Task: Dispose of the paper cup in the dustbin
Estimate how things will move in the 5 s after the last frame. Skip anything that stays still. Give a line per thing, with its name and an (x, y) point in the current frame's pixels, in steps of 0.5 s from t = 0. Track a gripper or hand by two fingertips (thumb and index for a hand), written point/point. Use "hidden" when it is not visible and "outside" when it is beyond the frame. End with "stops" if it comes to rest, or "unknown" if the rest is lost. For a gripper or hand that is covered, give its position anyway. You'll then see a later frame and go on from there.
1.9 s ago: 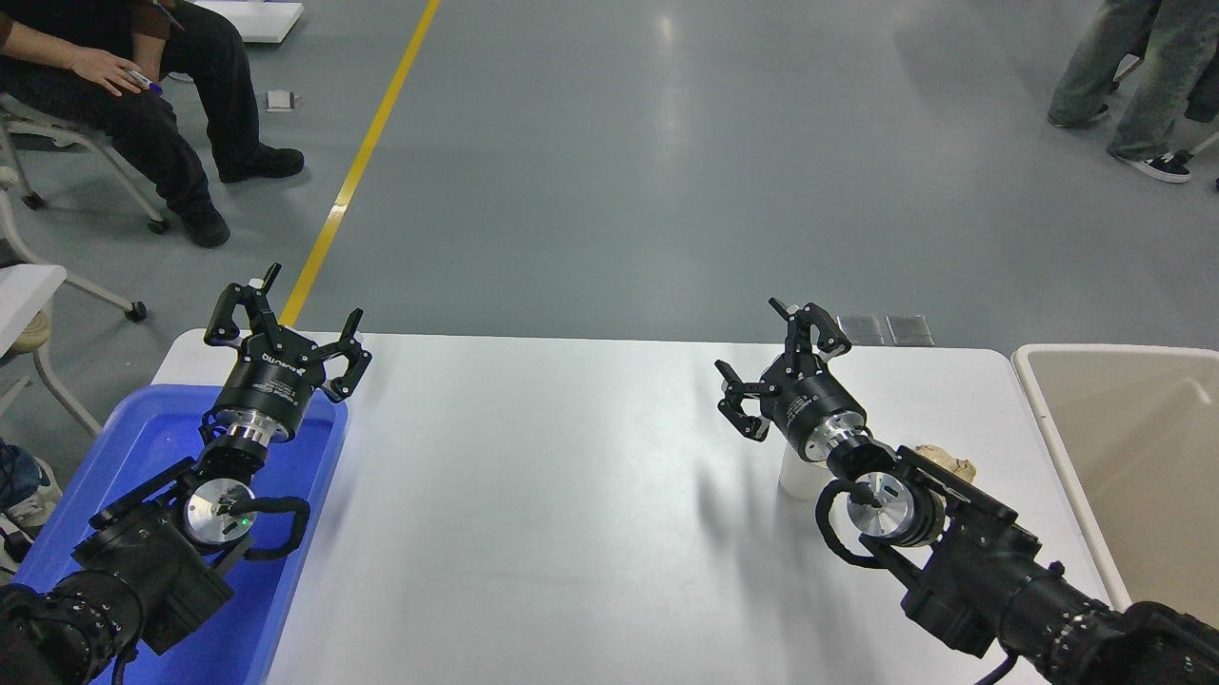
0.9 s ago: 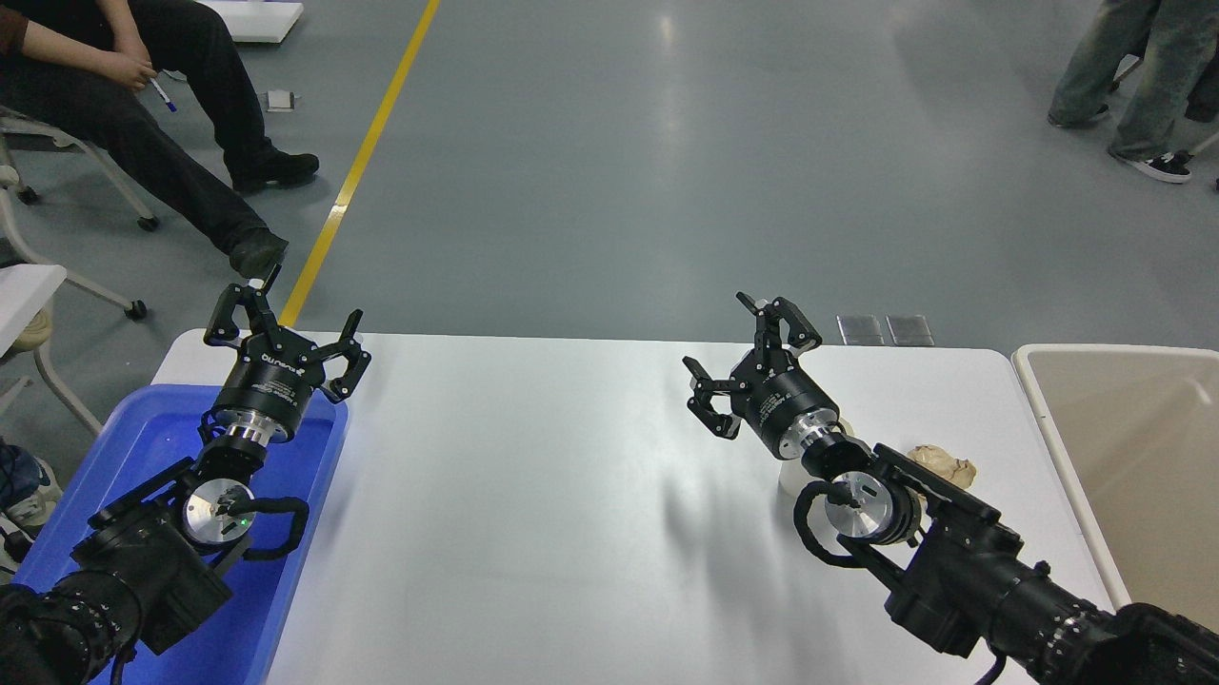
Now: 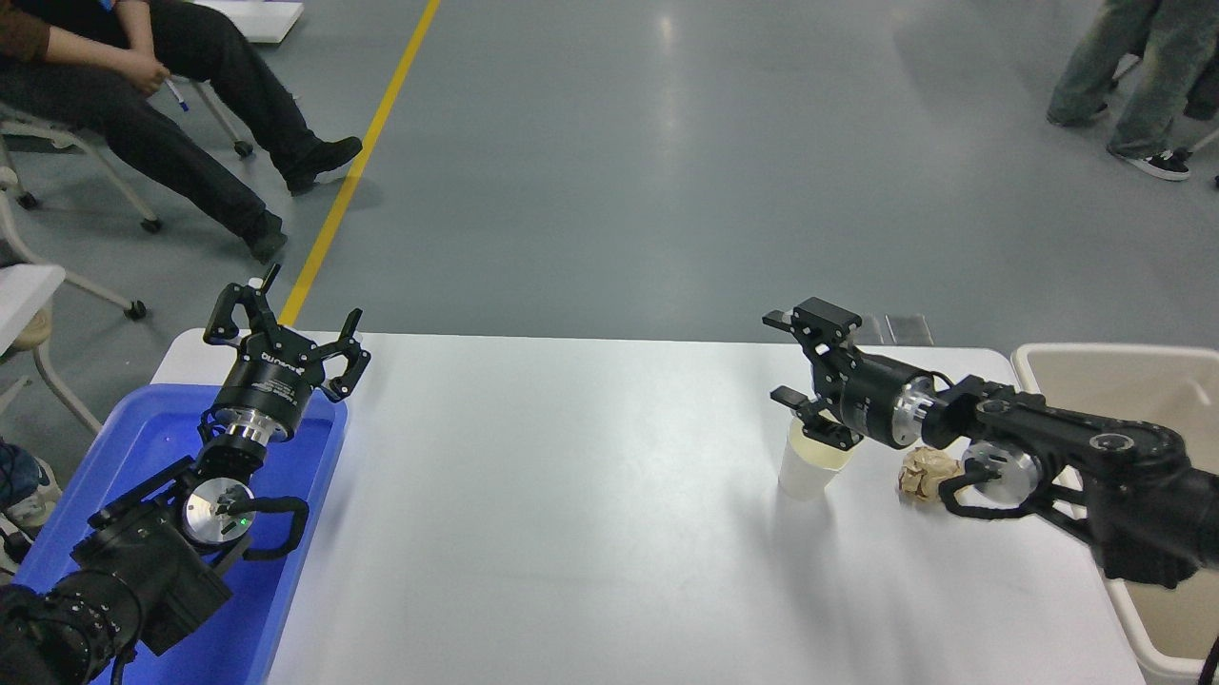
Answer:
white paper cup: (815, 453) (815, 453) (815, 453) (815, 453) (815, 453) (815, 453) (815, 453) (815, 453) (818, 452) (832, 455) (840, 457)
human hand on the left: (162, 67)/(160, 86) (186, 64)/(184, 83) (202, 61)/(200, 81) (204, 56)/(203, 76) (198, 59)/(196, 78) (170, 69)/(170, 85) (177, 89)/(174, 107) stops
human hand on the right: (158, 68)/(166, 78) (184, 66)/(191, 75) (199, 66)/(207, 76) (202, 65)/(210, 80) (200, 70)/(206, 83) (204, 73)/(213, 85) (200, 101)/(213, 112) stops
robot's right gripper: (769, 314)/(774, 382) (782, 338)/(814, 399) (802, 354)/(855, 397) (809, 390)/(877, 403) (795, 416)/(867, 402) (803, 417)/(873, 397) (815, 436)/(884, 415) (819, 449)/(886, 431) (825, 458)/(883, 442) (853, 459)/(853, 459) (845, 450)/(845, 450)

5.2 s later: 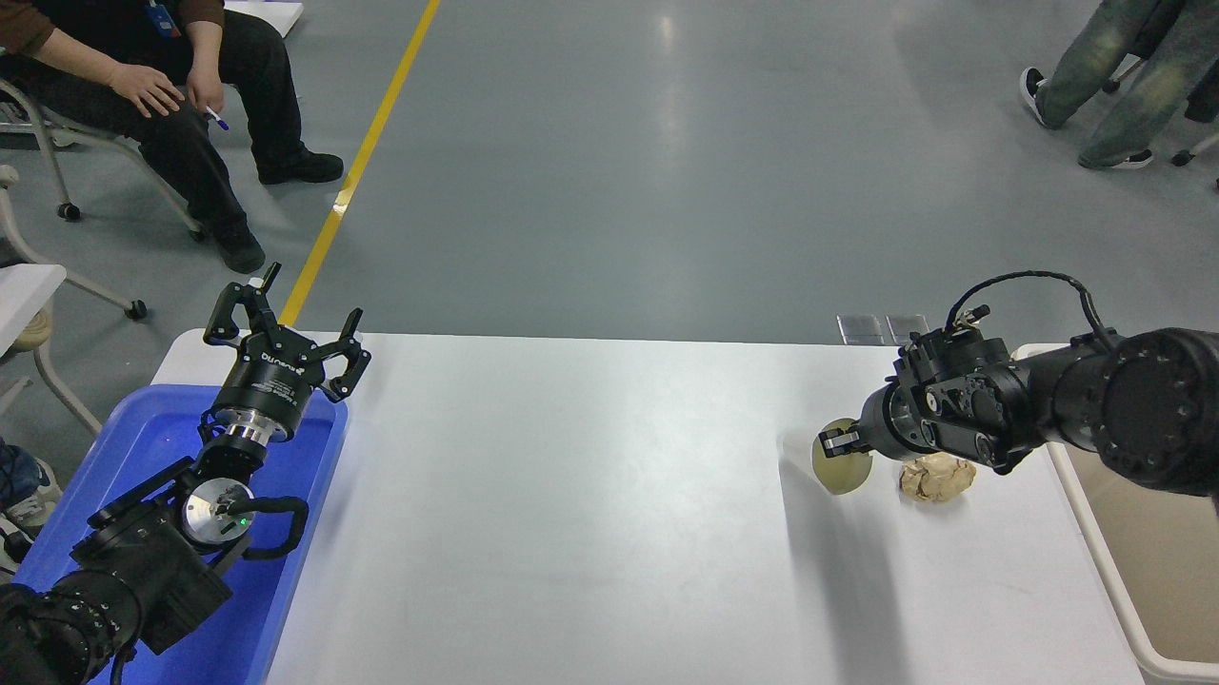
white paper cup: (840, 457) (829, 402) (853, 305) (900, 227) (1024, 223) hidden hidden hidden hidden (1211, 506) (1190, 522)
robot's right gripper: (836, 447)/(836, 447) (836, 401)/(836, 401) (868, 292)/(868, 292) (917, 210)/(917, 210) (1031, 213)/(1031, 213) outside outside outside outside outside (1181, 535)/(1173, 544)

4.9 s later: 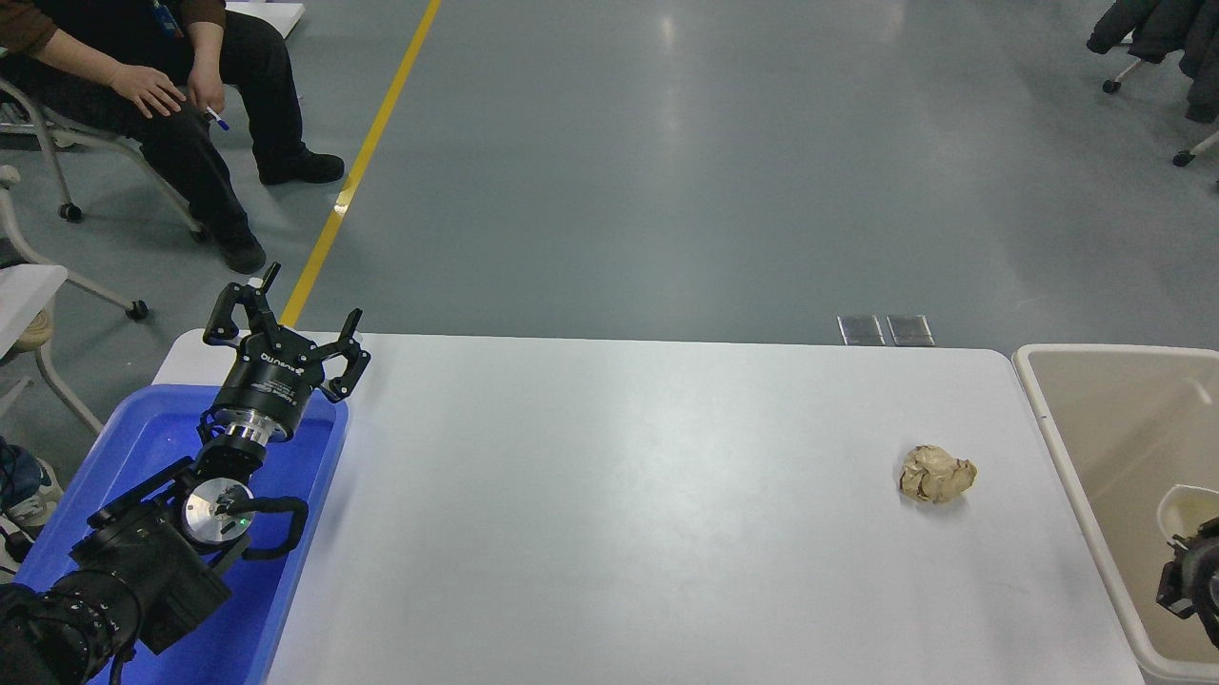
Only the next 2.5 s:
robot's right gripper: (1189, 539)/(1189, 539) (1188, 515)/(1132, 570) (1204, 457)/(1146, 514) (1152, 320)/(1098, 385) (1034, 184)/(985, 257) (879, 158)/(840, 234)

